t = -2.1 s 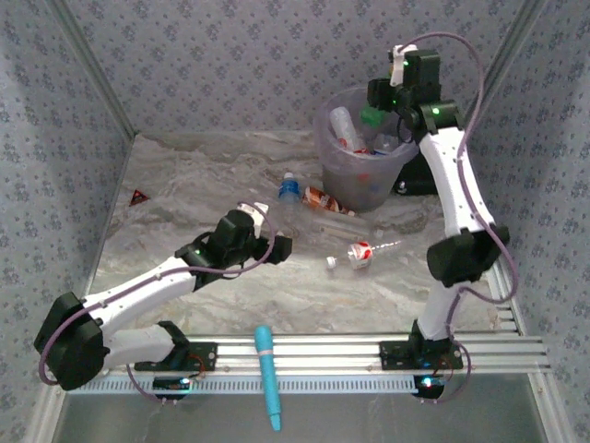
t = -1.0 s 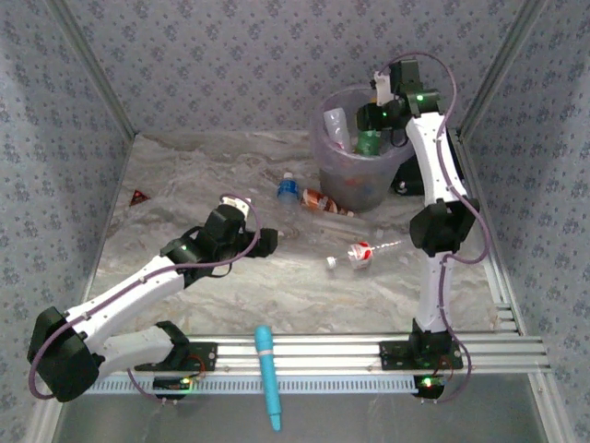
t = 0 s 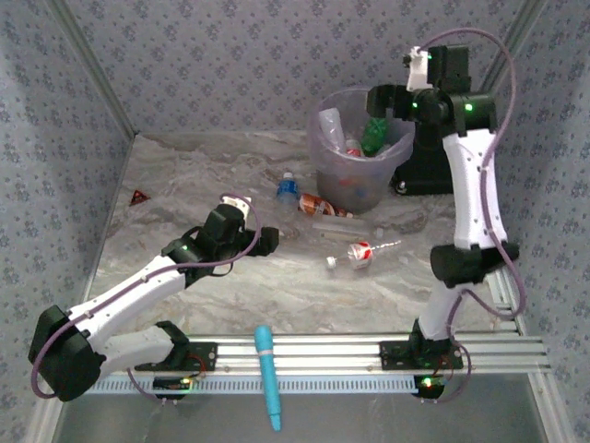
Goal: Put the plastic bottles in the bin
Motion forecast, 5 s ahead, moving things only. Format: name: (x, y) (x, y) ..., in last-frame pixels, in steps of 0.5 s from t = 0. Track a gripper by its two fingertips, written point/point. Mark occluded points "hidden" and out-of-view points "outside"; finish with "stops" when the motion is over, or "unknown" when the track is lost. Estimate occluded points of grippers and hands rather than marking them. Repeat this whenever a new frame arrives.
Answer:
clear bottle with red and white label: (368, 254) (368, 254) (368, 254) (368, 254) (369, 253) (384, 239) (419, 205) (442, 132) (380, 91) (370, 104) (368, 118)
robot's left gripper: (242, 229)/(273, 233) (243, 228)/(274, 231) (243, 228)/(274, 231) (244, 227)/(274, 230) (242, 229)/(273, 231) (240, 228)/(271, 231) (240, 228)/(271, 231) (241, 227)/(271, 229) (237, 226)/(268, 228) (229, 230)/(260, 232) (228, 232)/(260, 233)
robot's right gripper: (374, 101)/(409, 104) (410, 159)/(446, 173) (396, 228)/(413, 250) (386, 228)/(401, 253) (384, 234)/(397, 254) (395, 228)/(407, 246) (432, 189)/(449, 205) (456, 113)/(479, 125) (388, 60)/(411, 58) (366, 75)/(387, 68) (363, 94)/(382, 87)

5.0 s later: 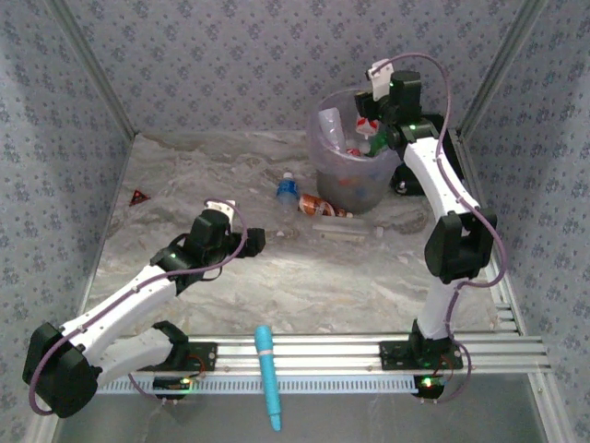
clear bottle with red and white label: (368, 118) (368, 126) (368, 130) (369, 125) (369, 123) (369, 127) (369, 131) (369, 126) stops
robot's left gripper: (228, 232)/(260, 233) (227, 231)/(259, 232) (227, 231)/(258, 232) (226, 231)/(258, 231) (226, 232)/(258, 233) (224, 231)/(256, 231) (224, 232)/(255, 233) (224, 232)/(255, 232) (224, 232)/(255, 233) (215, 232)/(246, 228) (207, 234)/(238, 229)
robot's right gripper: (363, 94)/(382, 87) (362, 103)/(381, 98) (356, 119)/(382, 112) (365, 87)/(397, 80) (374, 62)/(392, 62) (369, 79)/(386, 79) (371, 81)/(390, 82) (364, 76)/(391, 76) (349, 134)/(381, 113) (318, 236)/(325, 202) (317, 245)/(319, 216)

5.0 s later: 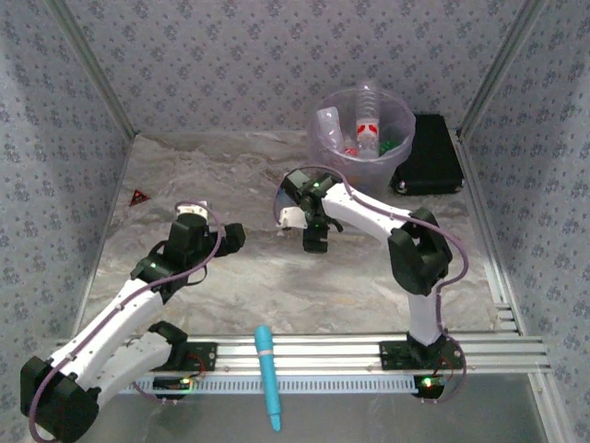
clear bottle with red and white label: (368, 123) (368, 123) (368, 123) (368, 123) (368, 123) (368, 123) (368, 123) (368, 123) (369, 124) (356, 138) (356, 138)
clear square bottle with beige label: (346, 230) (346, 230) (342, 232) (342, 228) (332, 201) (353, 145) (373, 89) (397, 93) (393, 117) (374, 137) (373, 136)
robot's right gripper: (317, 245)/(319, 216) (316, 240)/(318, 212) (315, 236)/(316, 215) (314, 232)/(316, 215) (298, 188)/(305, 169) (334, 93)/(352, 78) (375, 56)/(396, 50) (401, 60)/(423, 57) (392, 86)/(411, 84) (374, 112)/(392, 111) (371, 106)/(401, 101)

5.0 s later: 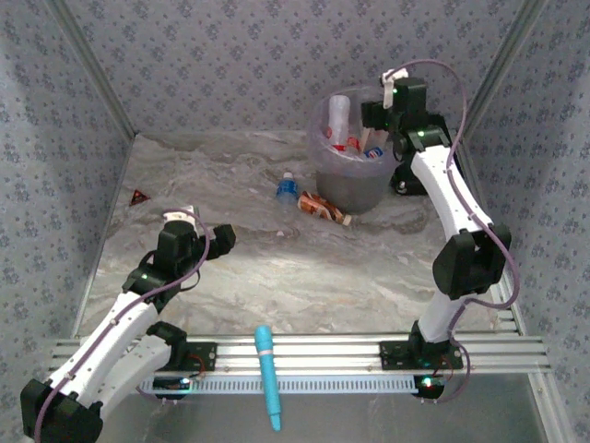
blue-label water bottle: (287, 195) (287, 195) (287, 195) (287, 195) (287, 195) (287, 195) (287, 194) (282, 188) (275, 180) (292, 182) (300, 171)
robot's left gripper: (198, 237)/(228, 229) (197, 237)/(227, 228) (203, 240)/(233, 232) (224, 224)/(253, 219) (252, 214)/(280, 212) (266, 214)/(293, 213) (276, 211)/(294, 210) (272, 207)/(287, 206) (264, 200)/(279, 201) (285, 202)/(299, 209) (284, 198)/(299, 205)
robot's right gripper: (370, 106)/(401, 102) (397, 70)/(413, 68) (386, 102)/(399, 101) (396, 87)/(423, 84) (381, 163)/(413, 163) (383, 195)/(414, 197) (387, 205)/(418, 207) (387, 206)/(418, 208) (357, 182)/(385, 181) (299, 164)/(326, 164) (289, 167)/(303, 168)

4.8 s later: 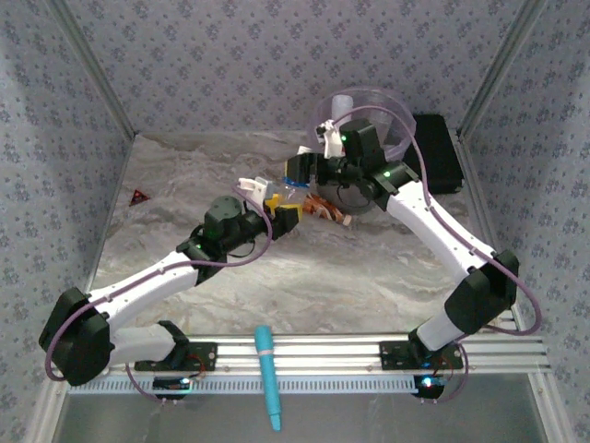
blue-label water bottle: (294, 181) (309, 156) (344, 118) (358, 111) (355, 124) (355, 129) stops
robot's left gripper: (285, 199)/(299, 206) (277, 191)/(303, 204) (259, 208)/(287, 214) (235, 221)/(263, 220) (230, 225)/(257, 223) (234, 228)/(261, 224) (265, 223)/(284, 208) (293, 214)/(306, 194) (304, 211)/(313, 195) (306, 210)/(312, 199) (296, 198)/(303, 189)
robot's right gripper: (287, 168)/(307, 169) (292, 155)/(306, 156) (347, 92)/(368, 92) (351, 108)/(371, 106) (344, 105)/(376, 102) (353, 103)/(380, 100) (375, 137)/(402, 136) (391, 176)/(417, 178) (409, 182)/(436, 187) (409, 186)/(435, 190) (359, 218)/(382, 211)

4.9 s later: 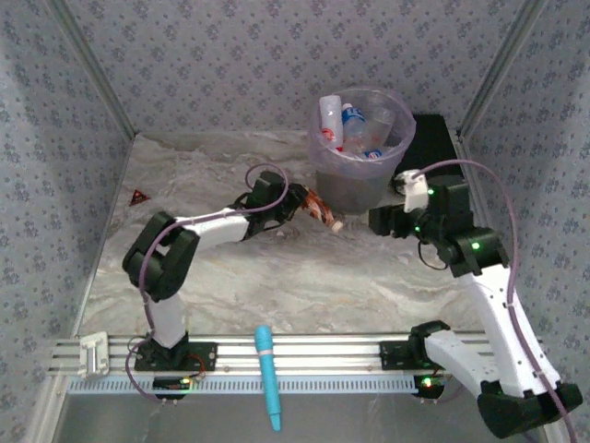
brown and orange bottle: (318, 208) (319, 206) (320, 204) (321, 201) (347, 163) (379, 129) (386, 129) (391, 136) (393, 137) (388, 140) (380, 143)
robot's left gripper: (299, 203)/(305, 194) (296, 186)/(302, 181) (305, 190)/(310, 186) (307, 186)/(313, 181) (276, 177)/(286, 166) (259, 195)/(272, 183) (254, 194)/(267, 182) (253, 196)/(266, 185) stops
robot's right gripper: (371, 213)/(394, 208) (326, 218)/(349, 206) (313, 205)/(328, 197) (318, 198)/(325, 194) (338, 166)/(348, 162) (387, 113)/(401, 115) (388, 120)/(398, 127) (389, 112)/(412, 127) (412, 99)/(424, 104) (396, 115)/(405, 119) (391, 118)/(404, 122)

